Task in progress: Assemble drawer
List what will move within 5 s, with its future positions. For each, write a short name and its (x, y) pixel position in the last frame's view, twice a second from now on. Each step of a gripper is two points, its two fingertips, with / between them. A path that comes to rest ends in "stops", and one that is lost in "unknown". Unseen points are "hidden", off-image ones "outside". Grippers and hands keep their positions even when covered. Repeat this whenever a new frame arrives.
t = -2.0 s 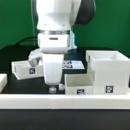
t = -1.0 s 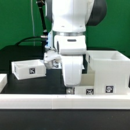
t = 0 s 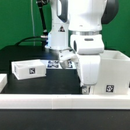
gripper: (84, 92)/(80, 83) (67, 87)/(65, 79) (55, 74)/(56, 69) (52, 67)/(54, 62) (50, 67)/(56, 63) (39, 66)/(53, 63) (39, 66)/(56, 64) (35, 62)/(51, 60) (32, 63)/(48, 61) (30, 69)/(46, 67) (36, 69)/(42, 68)

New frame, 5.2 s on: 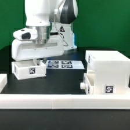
white drawer with knob: (29, 69) (35, 69) (48, 67) (55, 64) (59, 66) (63, 68) (65, 70) (67, 72) (69, 72) (71, 72) (73, 72)
gripper: (37, 69)/(40, 68) (43, 69)/(44, 69) (59, 65)/(60, 65) (62, 62)/(63, 62) (61, 63)/(62, 63) (60, 65)/(60, 64) (59, 66)/(59, 66) (60, 68)/(60, 68) (63, 69)/(63, 68) (64, 69)/(64, 68) (64, 68)/(64, 68)

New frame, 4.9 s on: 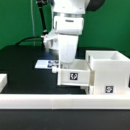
white drawer with knob: (73, 72) (73, 72) (74, 72) (76, 72) (77, 73) (78, 73) (79, 73) (81, 73) (83, 73) stops
gripper: (65, 69)/(65, 68) (64, 69)/(64, 68) (65, 69)/(64, 69) (67, 69)/(67, 69) (68, 70)/(68, 70) (68, 70)/(67, 70) (68, 70)/(68, 70) (72, 70)/(72, 70) (73, 71)/(73, 69) (76, 69)/(75, 63) (67, 55)/(66, 50)

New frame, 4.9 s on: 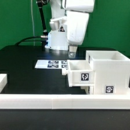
white drawer with knob: (83, 73) (83, 73) (83, 73) (86, 73) (90, 73) (93, 73) (95, 72) (96, 72) (96, 73) stops
gripper: (71, 56)/(70, 51) (51, 64)/(50, 58) (52, 74)/(50, 66) (65, 76)/(63, 68) (66, 77)/(64, 69) (73, 80)/(70, 71) (78, 79)/(75, 70) (77, 81)/(74, 72) (78, 84)/(73, 74) stops

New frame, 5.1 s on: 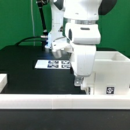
white drawer with knob: (96, 73) (97, 73) (98, 72) (98, 72) (98, 72) (97, 73) (96, 73) (98, 73) (97, 73) (102, 73) (104, 71)
gripper: (77, 83)/(73, 74) (78, 82)/(73, 73) (80, 81)/(76, 71) (78, 81)/(75, 72) (81, 79)/(77, 70) (77, 80)/(73, 70) (71, 79)/(67, 69) (81, 76)/(77, 66) (78, 75)/(75, 65) (82, 78)/(80, 68) (88, 73)/(84, 63)

